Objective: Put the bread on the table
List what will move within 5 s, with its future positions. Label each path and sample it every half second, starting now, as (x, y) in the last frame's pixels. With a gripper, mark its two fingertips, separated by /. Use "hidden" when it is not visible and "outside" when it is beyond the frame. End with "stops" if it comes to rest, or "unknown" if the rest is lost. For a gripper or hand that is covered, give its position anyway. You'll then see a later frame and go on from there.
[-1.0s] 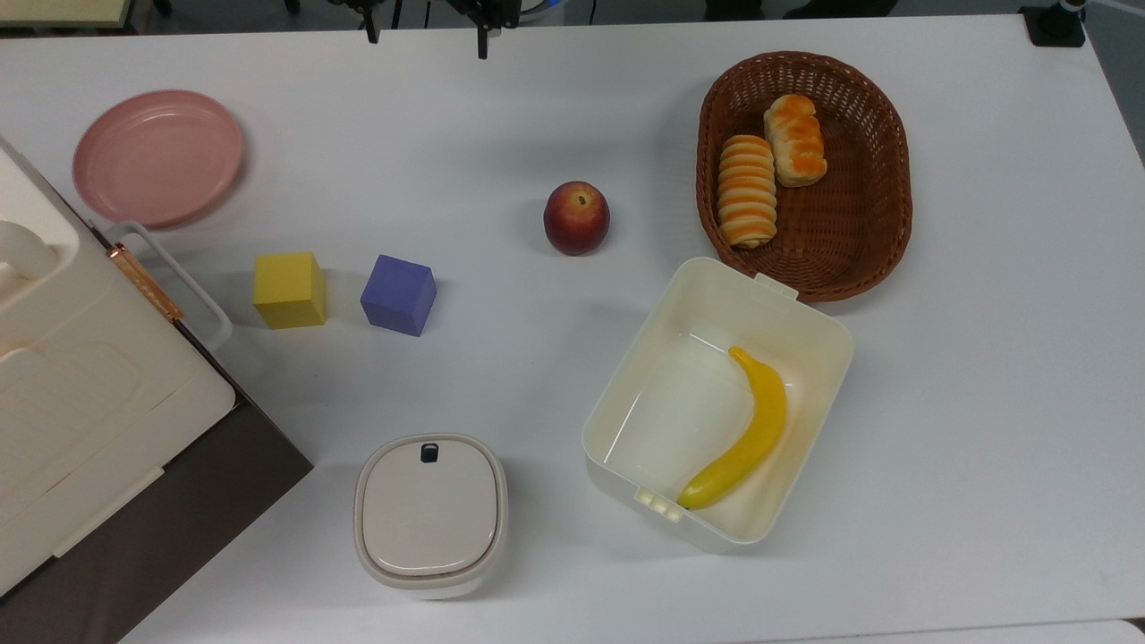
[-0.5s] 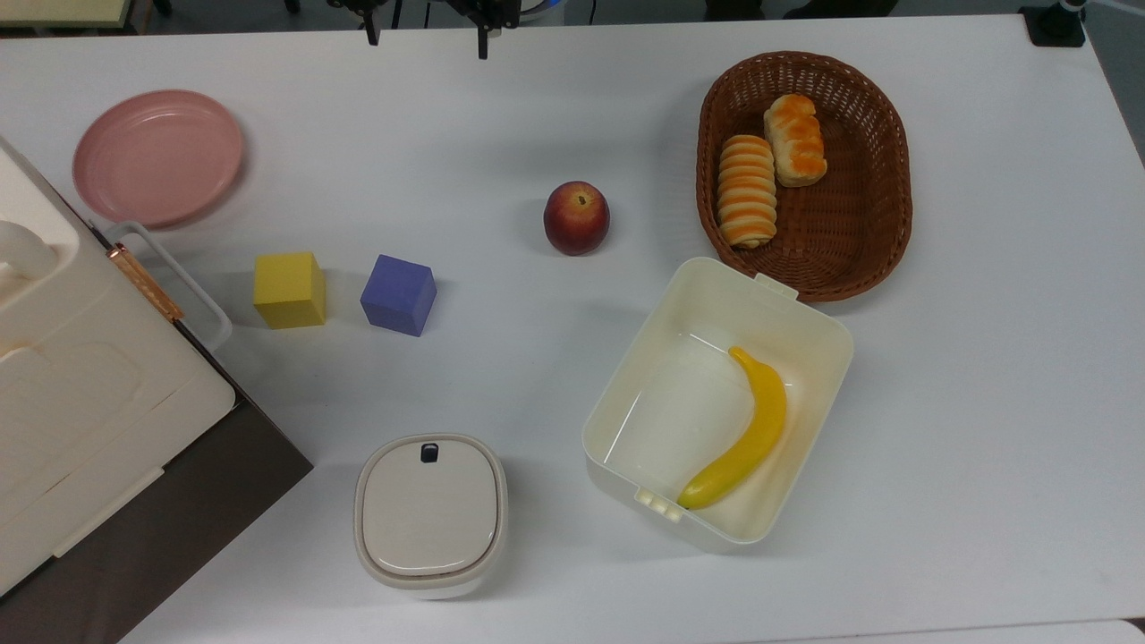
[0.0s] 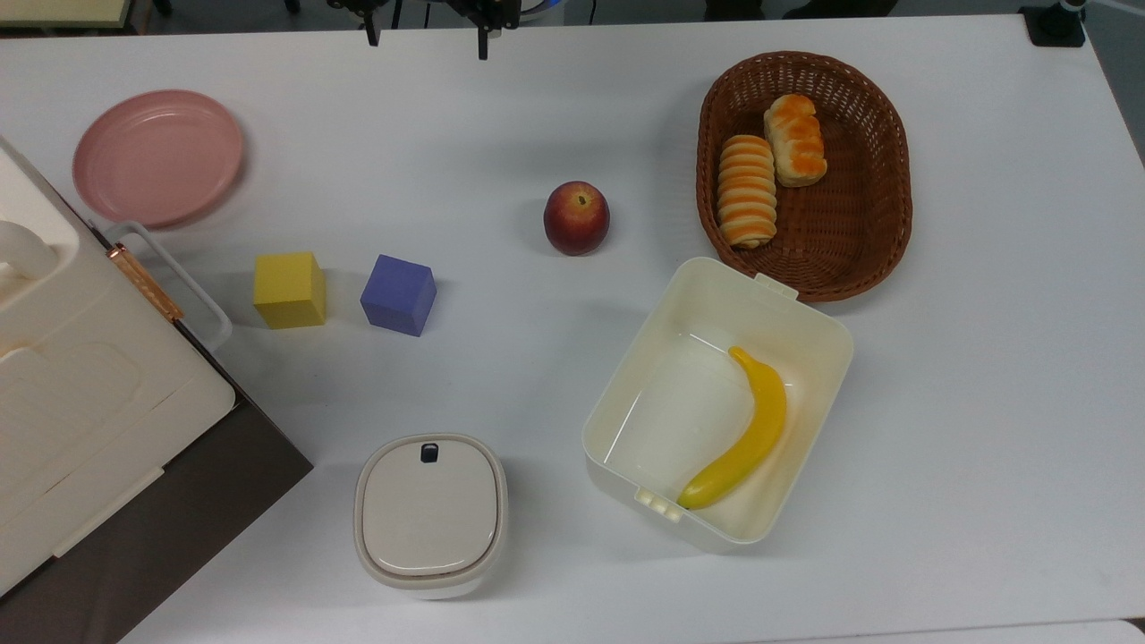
golden-topped bread roll: (796, 140) (796, 140) (796, 140) (796, 140) (796, 140) (796, 140) (796, 140) (796, 140) (796, 140) (796, 140) (791, 116)
gripper: (382, 40)/(479, 53) (382, 43)/(480, 55) (384, 61)/(481, 72) (404, 90)/(500, 93) (445, 103)/(539, 100) (550, 110)/(639, 99) (685, 105)/(764, 86) (725, 115)/(797, 94) (762, 147)/(829, 128) (781, 144)/(842, 127) (779, 145)/(802, 140)

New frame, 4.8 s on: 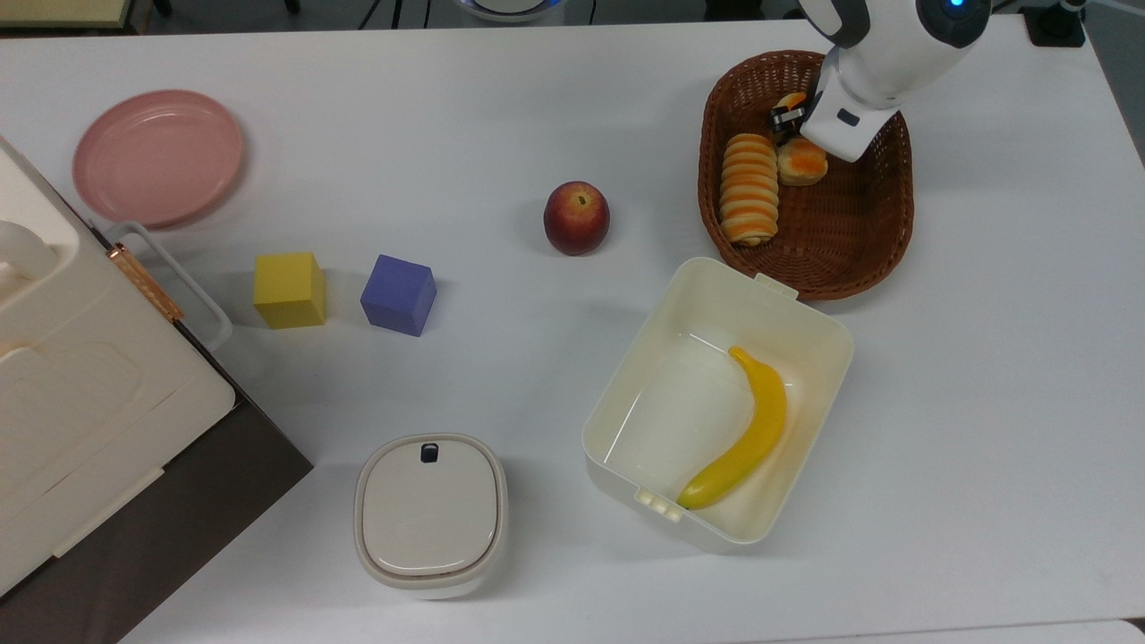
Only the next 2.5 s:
golden-topped bread roll: (798, 140) (784, 90) (705, 90) (579, 124) (528, 165) (510, 199)
gripper: (782, 148)/(818, 139) (772, 117)/(795, 112) (699, 81)/(727, 77) (548, 117)/(584, 115) (445, 130)/(522, 132) (418, 110)/(509, 117)

